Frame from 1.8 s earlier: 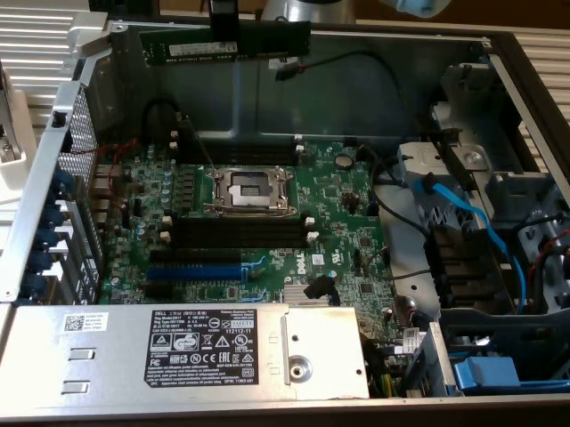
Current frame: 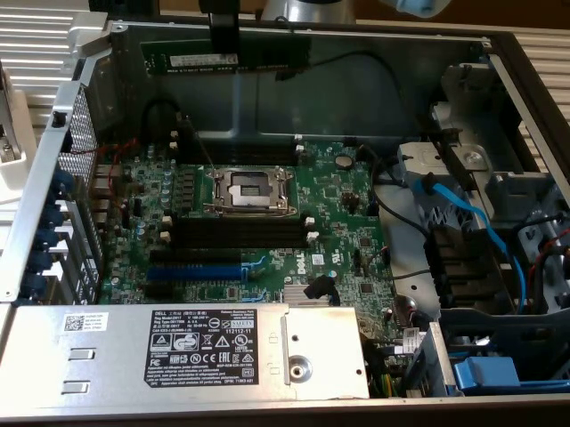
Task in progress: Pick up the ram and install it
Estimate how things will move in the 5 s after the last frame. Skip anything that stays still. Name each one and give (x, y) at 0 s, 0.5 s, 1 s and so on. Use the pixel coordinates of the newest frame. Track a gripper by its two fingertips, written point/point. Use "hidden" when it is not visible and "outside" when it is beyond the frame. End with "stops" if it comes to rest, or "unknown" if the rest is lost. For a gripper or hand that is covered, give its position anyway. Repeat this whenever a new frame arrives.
green RAM stick: (226, 55) (231, 62) (232, 66) (232, 68) (232, 68) (232, 71) (232, 75) (232, 78) (232, 81) (232, 84) (232, 86)
gripper: (224, 48)/(224, 49) (229, 53)/(229, 54) (230, 60)/(230, 61) (230, 61)/(230, 62) (230, 61)/(230, 62) (230, 61)/(230, 62) (230, 68)/(230, 70) (226, 72)/(226, 73) (231, 74)/(231, 75) stops

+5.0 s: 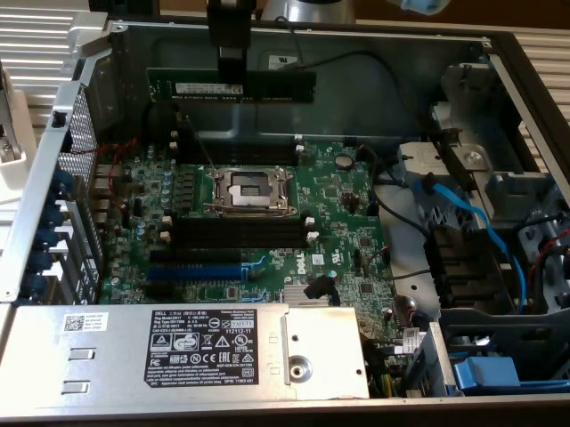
green RAM stick: (232, 86) (232, 88) (230, 90) (223, 93) (225, 96) (229, 100) (229, 105) (229, 107) (229, 108) stops
gripper: (231, 77)/(231, 79) (232, 79)/(232, 80) (230, 82)/(230, 84) (222, 85)/(222, 87) (225, 89)/(225, 90) (229, 92)/(229, 94) (229, 98)/(229, 100) (229, 100)/(229, 101) (229, 100)/(229, 102) stops

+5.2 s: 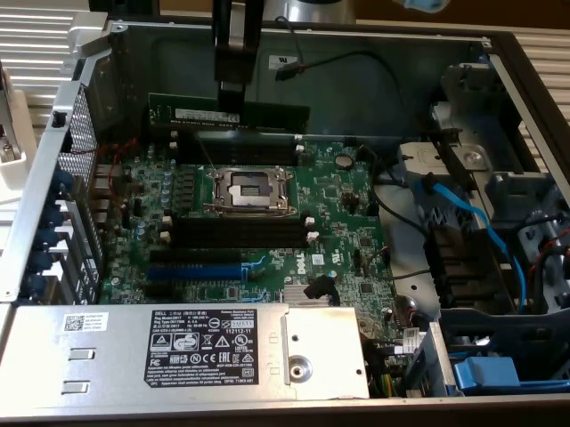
green RAM stick: (229, 114) (231, 120) (233, 127) (235, 134) (236, 139) (236, 142) (236, 148) (236, 155) (236, 159) (236, 164) (236, 168)
gripper: (229, 108)/(229, 109) (231, 115)/(231, 117) (236, 120)/(236, 121) (237, 126)/(237, 127) (236, 134)/(236, 136) (236, 135)/(236, 137) (237, 142)/(237, 144) (237, 150)/(237, 151) (236, 155)/(236, 157) (236, 159)/(236, 160) (236, 163)/(236, 165)

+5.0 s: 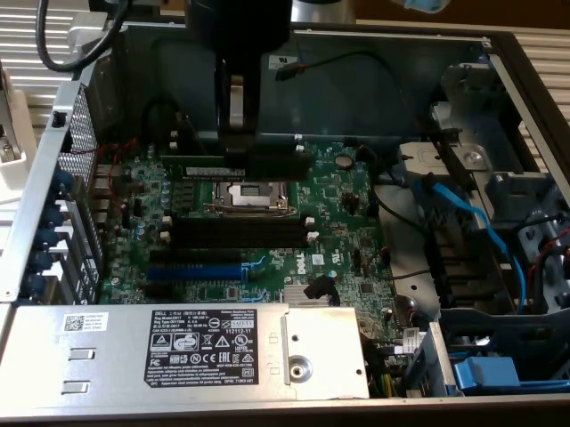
green RAM stick: (236, 168) (237, 178) (238, 187) (239, 196) (240, 204) (241, 207) (241, 214) (240, 216) stops
gripper: (236, 163)/(236, 165) (236, 170)/(236, 171) (236, 177)/(236, 179) (237, 189)/(237, 190) (239, 199)/(239, 200) (242, 203)/(242, 205) (242, 211)/(242, 213) (242, 214)/(242, 215) stops

